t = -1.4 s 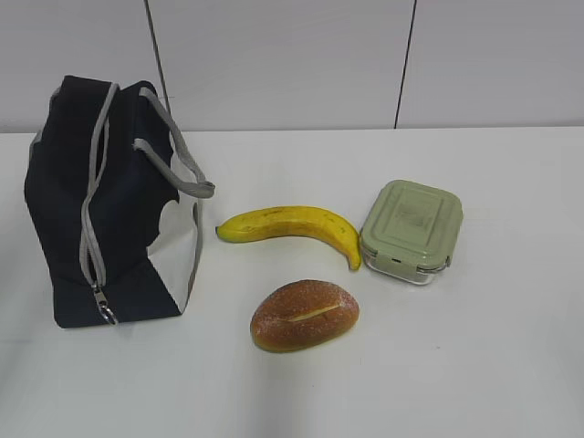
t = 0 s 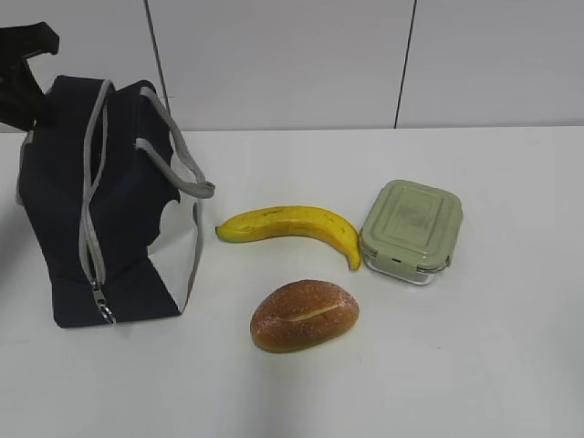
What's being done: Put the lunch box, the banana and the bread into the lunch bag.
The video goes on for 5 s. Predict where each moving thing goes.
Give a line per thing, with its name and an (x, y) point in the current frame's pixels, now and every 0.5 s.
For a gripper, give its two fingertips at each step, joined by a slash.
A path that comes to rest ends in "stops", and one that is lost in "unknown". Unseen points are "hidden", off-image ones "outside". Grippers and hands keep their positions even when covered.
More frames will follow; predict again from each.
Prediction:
navy lunch bag: (113, 203) (116, 203) (120, 203) (123, 203) (124, 199) stops
robot's left gripper: (35, 121)/(50, 116) (52, 131)/(57, 129) (80, 128)/(81, 128) (95, 128)/(95, 128) (91, 120)/(92, 120) (94, 118)/(94, 118) (94, 121)/(94, 121) (94, 122)/(94, 122) (94, 121)/(94, 121) (98, 117)/(98, 117) (100, 115)/(100, 115)
robot's right gripper: outside outside outside outside outside outside outside (497, 212)/(545, 235) (460, 212)/(496, 234) (440, 232)/(467, 257) (425, 227)/(447, 253)

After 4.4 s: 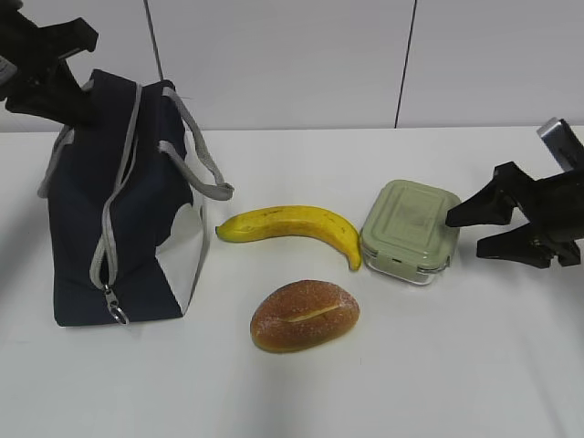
navy lunch bag: (125, 199) (128, 196) (128, 196) (128, 196) (128, 195) (132, 191) (134, 190) (139, 189) (144, 189) stops
green-lidded lunch box: (412, 232) (412, 232) (410, 232) (405, 231) (399, 218) (378, 148) (287, 65) (253, 93) (220, 122) (187, 158) (169, 191)
robot's left gripper: (95, 120)/(95, 120) (100, 115)/(100, 115) (100, 115)/(100, 115) (100, 115)/(100, 115) (101, 114)/(101, 114) (106, 108)/(106, 107) (111, 103)/(111, 103) (116, 102)/(116, 102) stops
robot's right gripper: (446, 227)/(473, 251) (426, 225)/(449, 251) (424, 230)/(441, 250) (422, 226)/(437, 245) (417, 218)/(429, 237) (399, 136)/(412, 157) (293, 37)/(313, 63) (232, 60)/(257, 85) (236, 122)/(264, 137) (193, 144)/(227, 151) (144, 181)/(178, 186)

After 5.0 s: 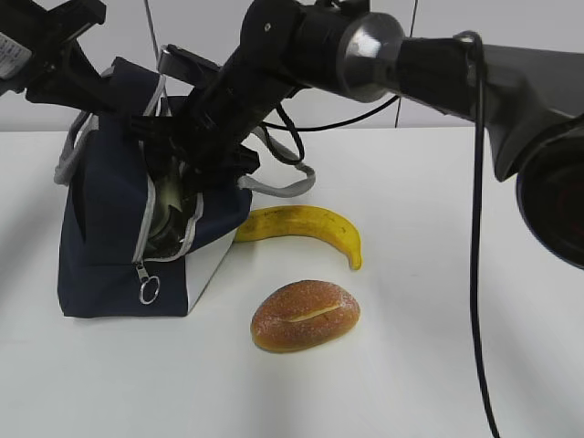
navy lunch bag: (147, 190) (147, 191) (145, 193) (143, 194) (140, 196) (137, 197) (137, 197) (137, 197) (137, 197) (139, 195) (143, 191)
green-lidded lunch box: (168, 193) (166, 198) (162, 201) (157, 205) (152, 208) (146, 210) (146, 210) (146, 210) (146, 210) (150, 208) (157, 205)
yellow banana: (293, 230) (293, 230) (295, 230) (295, 230) (295, 230) (295, 230) (294, 230) (293, 230) (320, 212) (333, 142) (244, 93)
robot's left gripper: (116, 105)/(116, 105) (115, 106)/(115, 106) (112, 111)/(112, 111) (110, 114)/(110, 114) (101, 117)/(101, 117) (97, 116)/(97, 116) (97, 118)/(97, 118) (97, 118)/(97, 118) (96, 118)/(96, 118) (100, 115)/(100, 115) (109, 106)/(109, 106)
robot's right gripper: (142, 183)/(176, 188) (135, 186)/(174, 191) (154, 160)/(196, 156) (223, 82)/(263, 80) (316, 155)/(340, 134) (307, 210)/(318, 183) (297, 230)/(305, 201) (297, 228)/(302, 211) (321, 218)/(326, 201) (351, 140)/(363, 125) (252, 98)/(273, 98)

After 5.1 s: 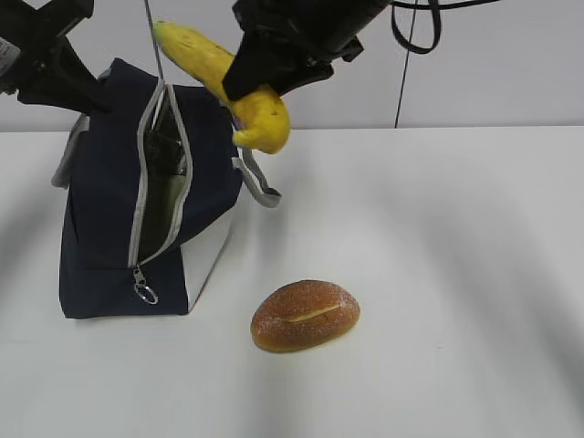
yellow banana: (225, 87) (196, 128) (202, 170) (178, 192) (179, 184) (175, 183) stops
brown bread roll: (305, 316) (305, 316) (305, 316) (305, 316) (305, 316) (305, 316) (305, 316) (305, 316) (302, 288) (298, 249) (293, 210)
robot's right gripper: (234, 94)/(256, 96) (196, 137)/(220, 143) (193, 154)/(218, 158) (156, 165)/(196, 161) (206, 154)/(244, 134) (267, 180)/(303, 153) (325, 285)/(346, 246) (332, 307)/(322, 262) (303, 333)/(292, 290) (313, 350)/(305, 327) (290, 248)/(287, 225)

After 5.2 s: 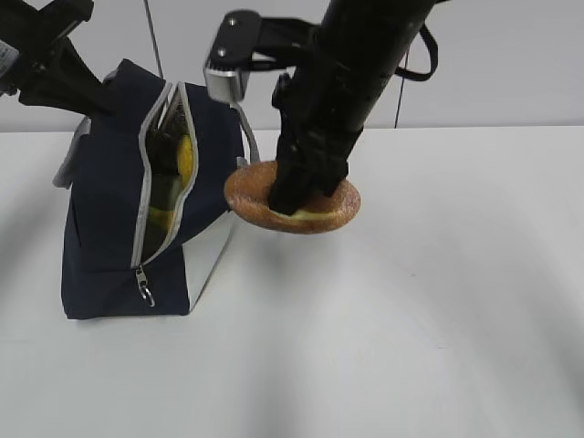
navy lunch bag: (147, 190) (151, 188) (155, 186) (155, 186) (155, 186) (155, 186) (155, 186) (155, 186) (162, 184) (205, 178) (271, 170)
green-lidded lunch box: (160, 204) hidden hidden hidden (171, 206) (171, 206) (171, 206) (170, 206) (177, 207) (218, 203) (281, 194)
yellow banana: (174, 183) (180, 188) (184, 193) (184, 191) (184, 189) (184, 188) (184, 188) (185, 188) (190, 192) (226, 189) (288, 178)
brown bread roll: (292, 197) (233, 170) (181, 153) (165, 175) (152, 186) (152, 187) (152, 187) (153, 187) hidden hidden (276, 177)
robot's left gripper: (113, 108)/(113, 108) (120, 102)/(120, 102) (120, 101)/(121, 101) (121, 100)/(121, 100) (121, 100)/(121, 100) (121, 100)/(121, 100) (121, 100)/(121, 100) (122, 102)/(122, 102) (125, 98)/(125, 98) (157, 85)/(157, 85) (219, 72)/(219, 72)
robot's right gripper: (282, 204)/(281, 180) (206, 111)/(224, 94) (170, 150)/(192, 142) (131, 156)/(174, 152) (156, 120)/(197, 114) (243, 122)/(279, 124) (232, 135)/(262, 144) (227, 143)/(243, 151) (234, 147)/(234, 148) (266, 134)/(266, 134) (330, 96)/(331, 96)

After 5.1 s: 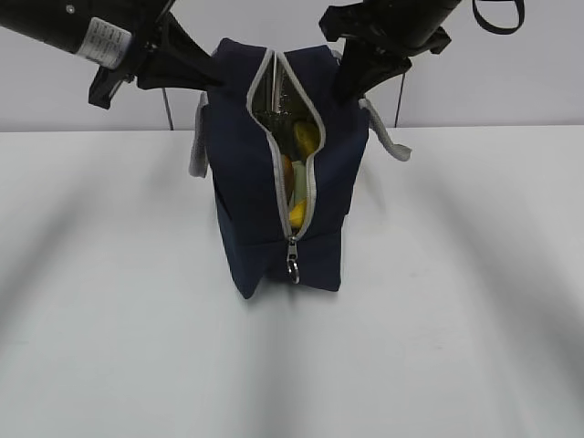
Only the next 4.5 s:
navy lunch bag: (287, 168) (288, 176) (288, 190) stops
yellow banana: (303, 175) (304, 182) (301, 197) stops
robot's left gripper: (224, 77)/(224, 77) (231, 89)/(231, 89) (232, 108)/(232, 108) (227, 116)/(236, 107) (197, 120)/(224, 94) (106, 77)/(144, 61) (44, 25)/(86, 7) (24, 45)/(64, 28) (16, 120)/(57, 108) (21, 161)/(62, 154)
robot's right gripper: (340, 96)/(340, 96) (341, 101)/(342, 101) (335, 128)/(336, 128) (333, 127)/(345, 126) (355, 75)/(395, 68) (378, 57)/(421, 41) (357, 34)/(403, 8) (401, 106)/(448, 71) (413, 239)/(458, 200) (419, 237)/(468, 204)

